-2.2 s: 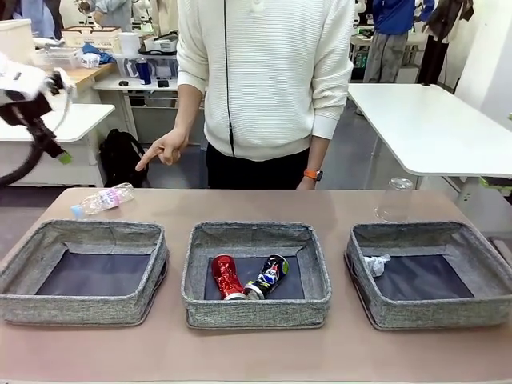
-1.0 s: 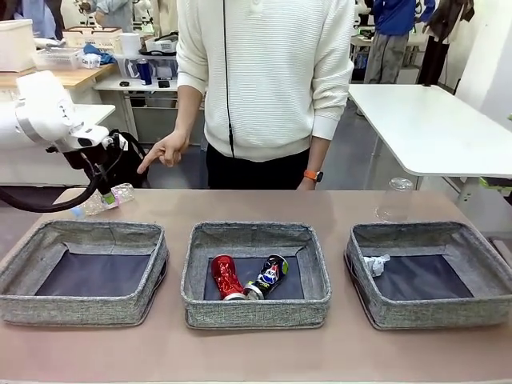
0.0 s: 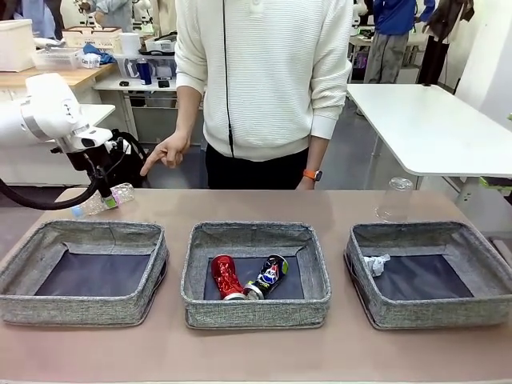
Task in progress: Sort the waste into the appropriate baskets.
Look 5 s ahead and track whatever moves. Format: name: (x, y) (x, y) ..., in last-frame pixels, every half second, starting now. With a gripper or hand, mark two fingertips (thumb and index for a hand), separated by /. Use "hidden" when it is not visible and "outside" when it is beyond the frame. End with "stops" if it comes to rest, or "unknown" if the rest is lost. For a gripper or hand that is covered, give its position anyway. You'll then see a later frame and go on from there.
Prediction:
clear plastic bottle with blue cap: (103, 200) (102, 199) (98, 186) (93, 139) (118, 127) (145, 111) (173, 95) (204, 79) (244, 63) (252, 51) (254, 52)
hand on the left: (173, 167)/(142, 174) (171, 167)/(139, 174) (174, 168)/(149, 175) (190, 174)/(192, 181) (189, 194)/(184, 204) (189, 194)/(183, 204) (188, 194)/(183, 203) (191, 194)/(186, 203) (207, 195)/(202, 204) (212, 195)/(207, 205) (215, 194)/(210, 204)
hand on the right: (294, 195)/(298, 205) (293, 196)/(297, 205) (292, 196)/(296, 205) (286, 195)/(290, 204) (273, 194)/(278, 203) (277, 194)/(281, 204) (280, 195)/(284, 204) (286, 196)/(290, 205) (300, 198)/(304, 207) (305, 198)/(309, 208) (306, 198)/(310, 208)
robot's left gripper: (108, 205)/(108, 204) (108, 204)/(106, 200) (105, 201)/(103, 198) (100, 134)/(94, 135) (121, 129)/(114, 130) (114, 119)/(107, 121) (156, 79)/(144, 83) (223, 82)/(209, 85) (261, 66)/(247, 68) (266, 56)/(253, 59) (267, 57)/(253, 60)

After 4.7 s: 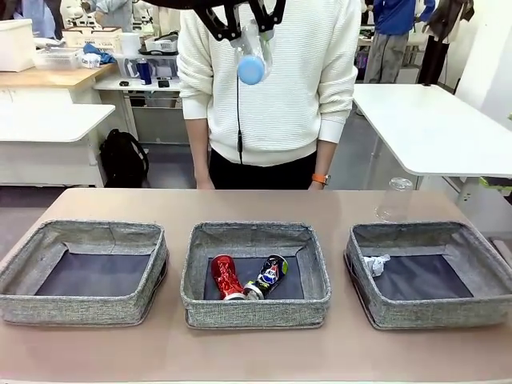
clear plastic bottle with blue cap: (254, 52) (254, 52) (254, 52) (254, 52) (254, 52) (213, 73) (165, 112) (105, 175) (78, 224) (100, 251) (95, 269)
hand on the left: (214, 194)/(209, 204) (216, 194)/(210, 204) (218, 189)/(210, 198) (178, 178)/(141, 186) (169, 188)/(129, 197) (170, 187)/(131, 196) (170, 186)/(132, 195) (170, 184)/(132, 194) (169, 183)/(132, 193) (168, 184)/(132, 194) (182, 192)/(170, 201)
hand on the right: (306, 198)/(310, 208) (306, 198)/(310, 207) (306, 198)/(310, 207) (305, 197)/(309, 206) (305, 195)/(309, 205) (305, 196)/(309, 205) (305, 196)/(309, 205) (305, 195)/(308, 205) (303, 195)/(307, 205) (300, 194)/(305, 204) (280, 195)/(284, 205)
robot's left gripper: (267, 57)/(253, 60) (267, 57)/(253, 60) (267, 57)/(253, 60) (267, 57)/(253, 60) (267, 57)/(253, 60) (262, 63)/(248, 65) (138, 134)/(126, 135) (60, 216)/(48, 220) (84, 211)/(74, 216) (96, 196)/(61, 214) (99, 192)/(61, 212)

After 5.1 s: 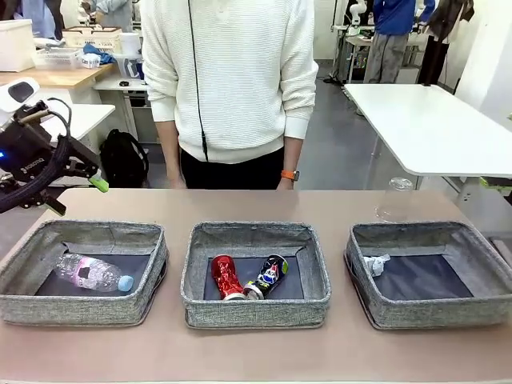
hand on the left: (186, 194)/(180, 203) (187, 194)/(182, 204) (192, 194)/(186, 204) (206, 194)/(201, 204) stops
hand on the right: (275, 195)/(279, 205) (274, 193)/(279, 202) (280, 194)/(284, 203) (292, 194)/(296, 203) (294, 194)/(298, 204) (294, 192)/(300, 202) (293, 190)/(301, 199) (326, 170)/(355, 180) (339, 162)/(376, 173) stops
robot's left gripper: (100, 191)/(61, 211) (100, 190)/(61, 211) (92, 173)/(64, 201) (63, 144)/(67, 185) (43, 132)/(55, 177) stops
robot's right gripper: (485, 180)/(510, 120) (485, 180)/(510, 120) (485, 179)/(510, 120) (485, 179)/(510, 120) (485, 180)/(510, 120) (485, 180)/(510, 120) (485, 180)/(510, 120) (485, 180)/(510, 120) (485, 180)/(510, 120) (451, 150)/(457, 114) (436, 136)/(426, 132)

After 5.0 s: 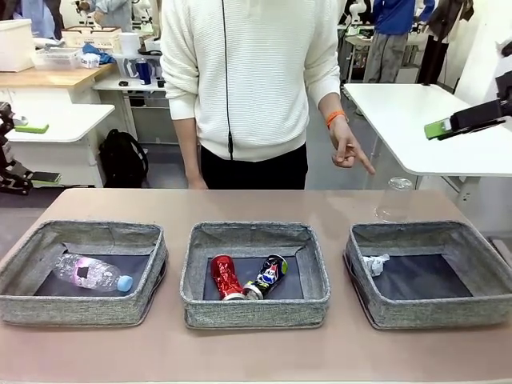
robot's right gripper: (436, 136)/(426, 132) (447, 147)/(444, 156) (456, 161)/(467, 171) (442, 164)/(444, 174) (423, 181)/(427, 192) (408, 185)/(413, 198) (391, 193)/(398, 206) (388, 195)/(395, 207) (388, 200)/(390, 205) (389, 199)/(390, 201) (393, 198)/(393, 198)

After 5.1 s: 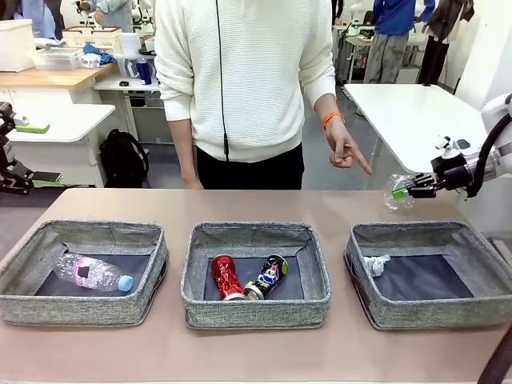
clear plastic cup: (399, 192) (458, 134) (454, 141) (450, 148) (400, 142) (337, 132) (309, 121) (298, 102) (313, 64) (299, 71) (252, 83)
hand on the left: (203, 194)/(197, 204) (194, 194)/(188, 204) (190, 194)/(184, 204) (186, 194)/(180, 204) (195, 194)/(189, 204) (208, 194)/(202, 204) stops
hand on the right: (337, 162)/(371, 174) (317, 185)/(326, 190) (303, 190)/(310, 196) (288, 194)/(294, 203) (292, 195)/(297, 204) (300, 194)/(304, 204) stops
robot's right gripper: (394, 194)/(394, 195) (444, 138)/(444, 138) (452, 178)/(452, 178) (445, 168)/(444, 168) (382, 127)/(381, 127) (324, 134)/(323, 134) (294, 141)/(293, 141) (295, 110)/(294, 110) (301, 71)/(299, 71) (297, 78)/(295, 78) (245, 89)/(244, 89)

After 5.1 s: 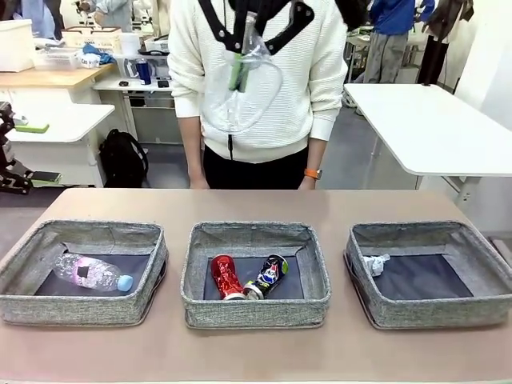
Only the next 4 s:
clear plastic cup: (242, 85) (238, 86) (234, 87) (232, 87) (232, 87) (232, 87) (232, 89) (231, 92) (192, 138)
hand on the left: (209, 194)/(203, 204) (210, 194)/(204, 204) (211, 194)/(205, 204) (212, 192)/(206, 201) (211, 174)/(208, 183) (188, 159)/(172, 169) (171, 167)/(131, 177) (169, 167)/(128, 177) (166, 167)/(125, 176)
robot's left gripper: (46, 132)/(57, 177) (46, 132)/(57, 177) (46, 132)/(57, 177) (46, 132)/(57, 177) (46, 132)/(57, 177) (46, 132)/(57, 177) (46, 132)/(57, 177) (46, 132)/(57, 177) (34, 131)/(46, 176)
robot's right gripper: (235, 91)/(234, 91) (228, 94)/(227, 93) (228, 94)/(227, 94) (228, 94)/(227, 94) (228, 94)/(227, 94) (228, 94)/(227, 94) (228, 94)/(227, 94) (228, 94)/(227, 94) (193, 142)/(192, 142)

